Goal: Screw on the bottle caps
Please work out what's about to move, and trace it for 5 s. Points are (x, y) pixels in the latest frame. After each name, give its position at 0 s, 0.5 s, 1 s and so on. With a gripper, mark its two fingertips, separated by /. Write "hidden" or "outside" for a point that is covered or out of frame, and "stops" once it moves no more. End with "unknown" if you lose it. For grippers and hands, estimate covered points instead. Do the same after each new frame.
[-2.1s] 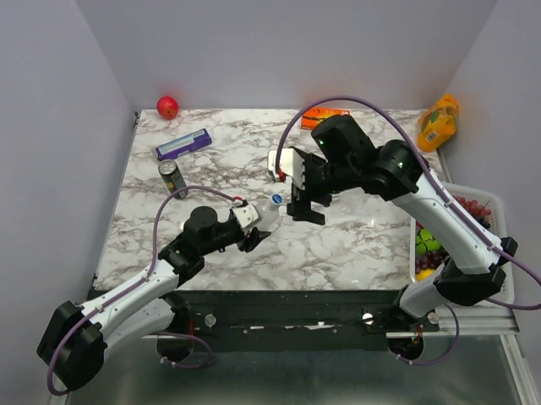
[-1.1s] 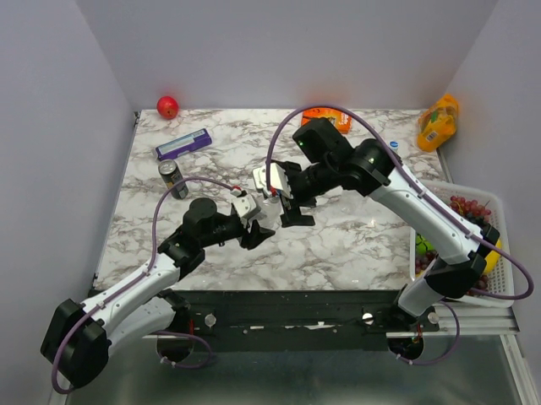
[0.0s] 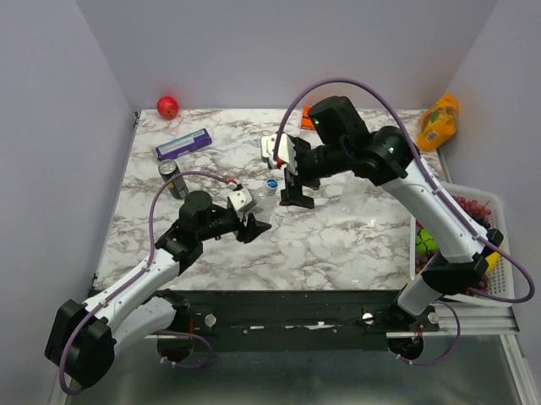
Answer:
robot's left gripper: (264, 210)/(272, 225) (266, 211)/(274, 225) (263, 209)/(270, 222) (260, 205)/(268, 220) (264, 208)/(270, 224) (266, 209)/(272, 224) (260, 213)/(266, 229) (260, 213)/(263, 230) (260, 212)/(263, 230) (258, 213)/(262, 230) (252, 204)/(258, 220)
robot's right gripper: (280, 202)/(277, 165) (272, 214)/(266, 179) (284, 220)/(279, 186) (288, 206)/(287, 169) (276, 209)/(269, 173) (285, 216)/(277, 181) (296, 202)/(293, 169) (292, 221)/(279, 194) (285, 218)/(275, 198) (281, 212)/(275, 199) (275, 195)/(273, 185)

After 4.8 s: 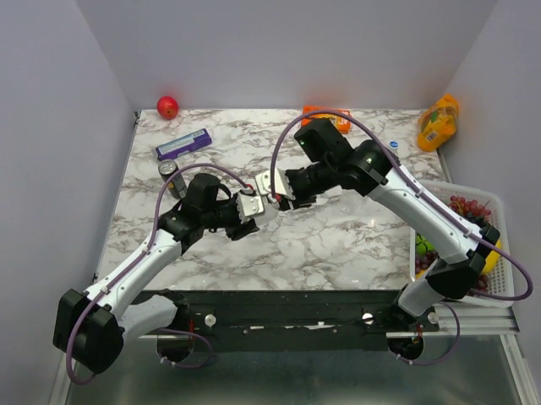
clear plastic bottle with blue cap: (258, 214) (254, 207) (256, 209) (259, 209) (260, 206) (261, 204) (275, 199) (302, 199) (316, 200) (329, 207) (354, 212)
robot's left gripper: (257, 212)/(261, 228) (241, 201)/(250, 216) (247, 206)/(254, 221) (257, 207)/(262, 224) (257, 208)/(263, 224) (253, 207)/(261, 222) (243, 197)/(259, 221) stops
robot's right gripper: (280, 206)/(276, 195) (273, 195)/(275, 192) (291, 193)/(288, 173) (286, 207)/(280, 182) (281, 197)/(279, 188) (274, 191)/(276, 183) (296, 184)/(298, 175) (315, 187)/(317, 179) stops

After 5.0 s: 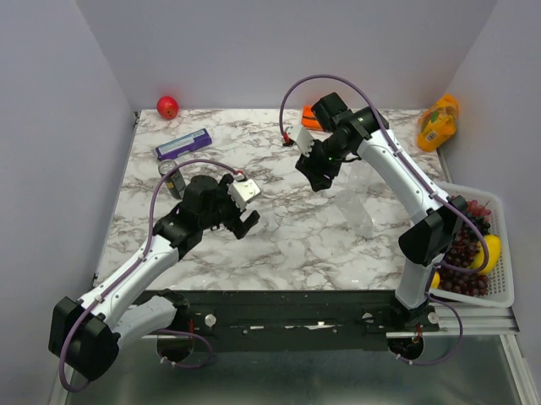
clear plastic bottle with blue cap: (354, 212) (332, 222) (332, 222) (331, 220) (304, 185) (296, 170) (301, 172) (299, 169) (279, 166) (274, 173) (274, 174)
clear plastic bottle with blue cap: (358, 181) (354, 172) (347, 177) stops
robot's left gripper: (242, 196)/(258, 220) (290, 177)/(293, 210) (337, 211)/(331, 236) (320, 217)/(317, 234) (299, 199)/(306, 211) (300, 166)/(309, 178) (307, 172)/(315, 184) (297, 170)/(313, 192) (202, 180)/(228, 197) (184, 186)/(212, 197) (184, 188)/(212, 199)
robot's right gripper: (314, 190)/(319, 175) (321, 159)/(332, 141) (357, 153)/(374, 136) (368, 164)/(386, 147) (354, 163)/(372, 147) (318, 152)/(326, 143) (309, 146)/(315, 139) (298, 142)/(302, 137) (271, 141)/(275, 134) (261, 156)/(266, 148) (261, 159)/(265, 151)

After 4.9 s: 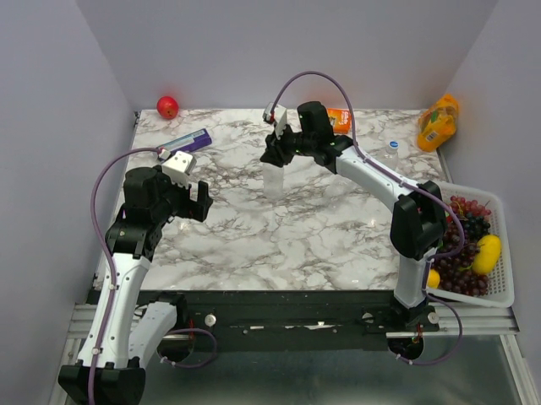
clear plastic bottle with blue cap: (346, 179) (346, 179) (346, 179) (346, 179) (346, 179) (346, 179) (345, 180) (345, 180) (336, 169) (326, 153) (330, 152)
robot's left gripper: (185, 188)/(212, 199) (184, 189)/(212, 200) (185, 192)/(212, 203) (187, 193)/(214, 204) (263, 151)/(282, 175) (328, 163)/(347, 182) (326, 184)/(343, 200) (323, 201)/(334, 211) (302, 187)/(314, 199) (296, 169)/(309, 182) (307, 164)/(319, 178)
robot's right gripper: (261, 159)/(265, 151) (261, 159)/(266, 152) (261, 161)/(268, 149) (258, 163)/(268, 147) (302, 85)/(330, 64) (372, 108)/(403, 101) (381, 121)/(412, 114) (375, 131)/(406, 122) (364, 131)/(389, 127) (347, 128)/(361, 137) (344, 123)/(351, 129)

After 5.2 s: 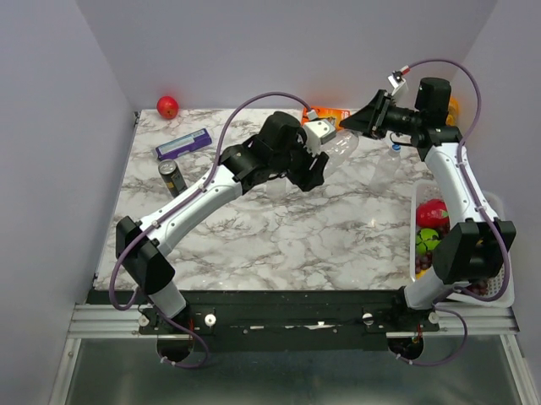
clear plastic bottle with blue cap: (334, 154) (336, 155) (344, 169) (349, 179) (350, 182) (350, 184) (349, 186) stops
robot's left gripper: (312, 168)/(324, 182) (301, 165)/(319, 189) (267, 150)/(284, 178) (255, 139)/(274, 165) (257, 140)/(277, 166) (257, 141)/(277, 166) (257, 143)/(276, 168) stops
robot's right gripper: (340, 124)/(344, 128) (338, 119)/(343, 119) (343, 144)/(350, 138) (342, 157)/(349, 150) (343, 159)/(350, 152) (342, 161)/(350, 153) (341, 164)/(353, 153) (342, 166)/(353, 156) stops

